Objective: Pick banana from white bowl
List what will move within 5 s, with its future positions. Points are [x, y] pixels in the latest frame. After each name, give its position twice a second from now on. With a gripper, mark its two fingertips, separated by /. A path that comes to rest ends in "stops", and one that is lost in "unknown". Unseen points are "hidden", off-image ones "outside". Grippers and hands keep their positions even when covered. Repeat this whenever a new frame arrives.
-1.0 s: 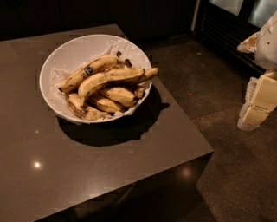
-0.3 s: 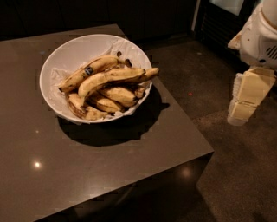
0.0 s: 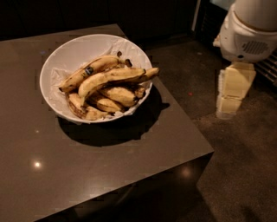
robot gripper: [225, 117]/[218, 45] [215, 111]/[207, 40] [214, 111]/[207, 41] [209, 104]/[197, 31] [200, 100]/[185, 27] [185, 96]/[170, 26] [164, 92]/[150, 26] [159, 93]/[146, 27] [149, 94]/[136, 28] [138, 96]/[127, 31] [132, 96]/[122, 36]

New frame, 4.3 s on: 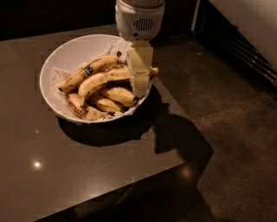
curved yellow banana: [109, 78] [109, 78] [109, 78] [109, 78] [109, 78] [109, 78] [109, 78] [109, 78] [112, 75] [116, 73] [121, 75]
robot gripper: [141, 95]/[129, 29] [134, 96]/[124, 34] [127, 96]/[119, 39] [122, 95]/[116, 46] [121, 91]/[116, 56] [120, 88]/[116, 64] [119, 86]/[117, 67] [119, 83]/[117, 69] [123, 81]/[120, 65] [127, 78]/[122, 61] [133, 82]/[127, 62]

